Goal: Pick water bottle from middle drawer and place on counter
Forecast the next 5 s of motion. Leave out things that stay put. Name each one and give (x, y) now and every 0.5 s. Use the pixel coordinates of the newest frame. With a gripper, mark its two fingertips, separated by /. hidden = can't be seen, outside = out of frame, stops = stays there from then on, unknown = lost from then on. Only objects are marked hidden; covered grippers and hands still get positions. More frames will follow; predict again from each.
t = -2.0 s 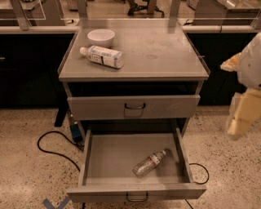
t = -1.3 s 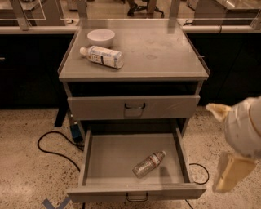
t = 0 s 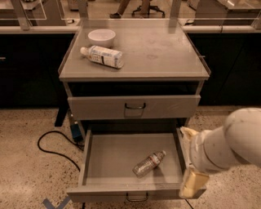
robot gripper: (184, 197)/(181, 129) (176, 181)/(177, 122) (171, 186)/(173, 130) (165, 190)/(169, 139) (161, 184)/(166, 138) (156, 177)/(158, 132) (152, 173)/(154, 129) (150, 173)/(152, 130) (150, 172)/(150, 131) (150, 170)/(148, 131) (150, 169)/(146, 131)

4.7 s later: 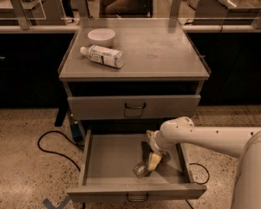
clear water bottle: (149, 164) (149, 164) (149, 164) (149, 164) (149, 164) (149, 162) (150, 162) (150, 161) (150, 159) (155, 142) (157, 136)
robot gripper: (150, 170)/(147, 131) (150, 169)/(145, 131) (149, 176)/(145, 138) (147, 182)/(145, 145) (146, 179)/(144, 148) (144, 173)/(143, 153) (143, 171)/(142, 156) (143, 170)/(143, 155) (143, 167)/(144, 151) (146, 150)/(146, 135) (147, 145)/(147, 130)

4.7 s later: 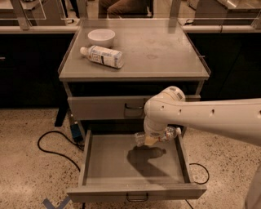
clear water bottle: (157, 136) (159, 130) (168, 112) (177, 88) (177, 83) (169, 69) (160, 53) (160, 56) (160, 58) stops
robot gripper: (147, 145)/(147, 130) (149, 139)/(149, 123) (157, 121)/(157, 104) (165, 98)/(164, 80) (164, 92)/(164, 75) (158, 78)/(157, 61) (151, 63)/(148, 47) (153, 64)/(150, 48) (154, 65)/(151, 49) stops

